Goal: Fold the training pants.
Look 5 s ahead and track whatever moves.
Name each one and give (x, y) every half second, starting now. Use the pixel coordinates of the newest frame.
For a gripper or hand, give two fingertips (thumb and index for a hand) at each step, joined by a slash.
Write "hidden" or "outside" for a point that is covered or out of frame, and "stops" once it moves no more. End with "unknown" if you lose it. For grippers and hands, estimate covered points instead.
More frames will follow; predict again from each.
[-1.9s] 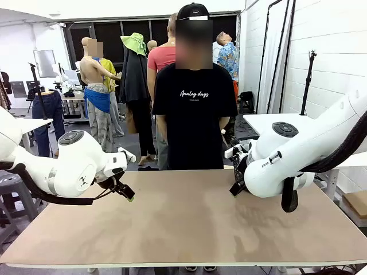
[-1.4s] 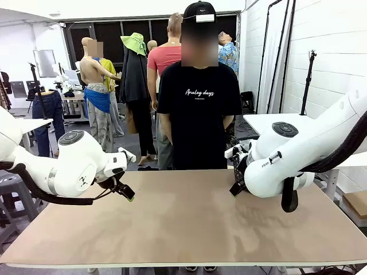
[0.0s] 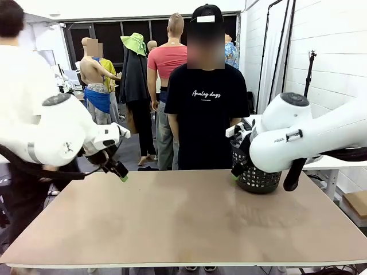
gray training pants: (259, 167) (259, 167) (259, 167) (259, 167) (259, 167) (251, 153) (233, 117) (215, 81) (197, 97) (185, 171) (185, 172)
hand on the left: outside outside (174, 170)/(170, 174) (215, 150)/(211, 155) (251, 144)/(252, 148) (250, 135)/(255, 137) (222, 85)/(227, 85) (194, 35)/(198, 32) (180, 49)/(184, 47) (186, 139)/(191, 140) (187, 143)/(192, 146)
hand on the right: outside outside outside outside outside outside outside outside (219, 148)/(222, 155) (196, 138)/(200, 146) (193, 157)/(199, 169)
robot's left gripper: (126, 181)/(110, 172) (122, 166)/(105, 157) (121, 163)/(104, 153) stops
robot's right gripper: (251, 167)/(234, 178) (252, 153)/(235, 163) (252, 149)/(235, 159) stops

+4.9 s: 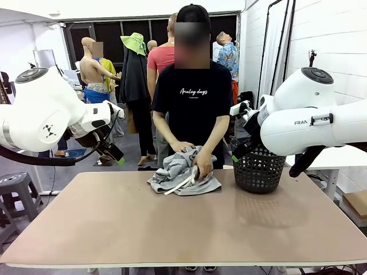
gray training pants: (185, 174) (186, 163) (190, 164) (199, 175) (197, 180) (183, 151) (178, 89) (176, 107) (180, 119) (186, 132) (188, 136)
hand on the left: (189, 146)/(194, 148) (177, 134)/(181, 136) (176, 139)/(177, 145) (177, 136)/(177, 142) (173, 138)/(173, 143) (144, 96)/(145, 104) (122, 6)/(120, 14) (125, 28)/(121, 39) (140, 40)/(141, 42) (167, 53)/(175, 48) (176, 58)/(182, 51)
hand on the right: (194, 164)/(200, 178) (192, 127)/(194, 132) (211, 147)/(210, 152) (218, 146)/(217, 151) (218, 145)/(218, 151) (205, 94)/(205, 103) (216, 1)/(217, 9) (209, 24)/(211, 38) (210, 41)/(205, 49) (201, 56)/(197, 60) (197, 60)/(193, 64)

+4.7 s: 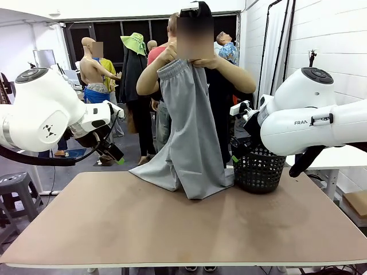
gray training pants: (188, 136) (188, 135) (196, 127) (189, 110) (185, 102) (175, 99) (169, 97) (169, 97) (174, 102) (180, 110) (183, 115)
hand on the left: (174, 58)/(181, 52) (177, 58)/(183, 50) (174, 54)/(179, 46) (183, 24)/(182, 31) (177, 17)/(178, 25) (174, 11)/(174, 21) (167, 9)/(167, 18) (169, 10)/(169, 19) (176, 22)/(176, 31) (181, 41)/(180, 50) (185, 54)/(183, 63)
hand on the right: (196, 59)/(192, 63) (198, 61)/(193, 64) (209, 53)/(205, 47) (193, 28)/(188, 21) (205, 86)/(205, 96) (201, 132)/(201, 144) (201, 145)/(198, 158) (201, 147)/(198, 160) (200, 125)/(197, 135) (199, 83)/(194, 90) (199, 58)/(195, 60)

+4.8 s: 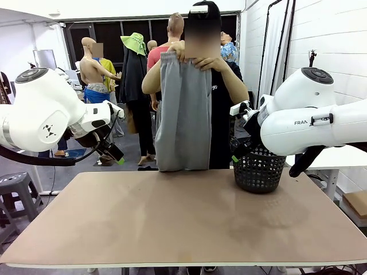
gray training pants: (184, 115) (182, 115) (180, 116) (178, 107) (182, 115) (182, 132) stops
hand on the left: (185, 53)/(183, 62) (185, 55)/(183, 65) (185, 57)/(184, 68) (188, 41)/(186, 52) (188, 50)/(188, 62) (190, 77)/(186, 88) stops
hand on the right: (198, 58)/(193, 62) (200, 58)/(199, 57) (203, 59)/(206, 51) outside outside outside outside outside outside outside outside
robot's left gripper: (121, 162)/(104, 153) (121, 162)/(104, 153) (121, 162)/(104, 153) (121, 162)/(104, 153) (121, 162)/(104, 153) (121, 162)/(104, 153) (121, 162)/(104, 153) (111, 171)/(100, 157) (102, 176)/(102, 157) (100, 175)/(100, 157) (104, 170)/(108, 150)
robot's right gripper: (252, 149)/(235, 159) (252, 149)/(235, 159) (252, 149)/(235, 159) (252, 149)/(235, 159) (252, 149)/(235, 159) (252, 149)/(235, 159) (252, 149)/(235, 159) (252, 148)/(241, 163) (253, 145)/(250, 163) (251, 143)/(249, 162) (242, 134)/(242, 153)

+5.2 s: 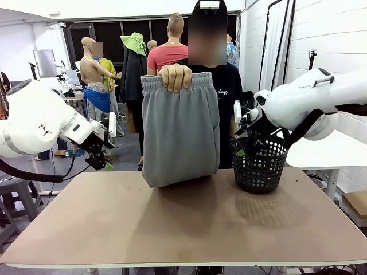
robot's left gripper: (110, 168)/(113, 148) (127, 167)/(129, 148) (134, 159)/(134, 140) (135, 158)/(135, 139) (144, 154)/(143, 136) (152, 151)/(151, 133) (156, 143)/(154, 126) (159, 138)/(159, 121) (162, 127)/(160, 112) (165, 124)/(164, 109) (165, 117)/(165, 105)
robot's right gripper: (237, 135)/(238, 154) (228, 134)/(230, 152) (222, 132)/(223, 150) (222, 133)/(223, 151) (218, 133)/(219, 150) (214, 127)/(215, 145) (208, 123)/(210, 142) (204, 119)/(207, 136) (200, 111)/(203, 129) (200, 103)/(202, 120) (197, 101)/(200, 115)

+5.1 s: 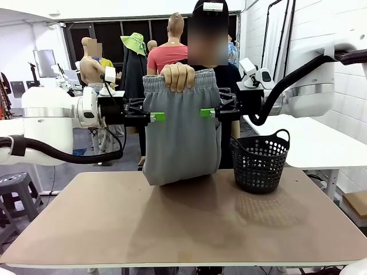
gray training pants: (182, 128) (183, 128) (184, 134) (184, 136) stops
hand on the left: (193, 75)/(190, 88) (194, 76)/(192, 88) (197, 84)/(194, 96) (202, 84)/(196, 92) (206, 84)/(197, 88) outside outside outside outside outside outside
robot's left gripper: (165, 116)/(165, 105) (168, 112)/(168, 107) (169, 113)/(169, 113) (169, 118)/(169, 117) stops
robot's right gripper: (197, 99)/(200, 112) (195, 101)/(196, 106) (196, 112)/(196, 112) (196, 115)/(196, 116) stops

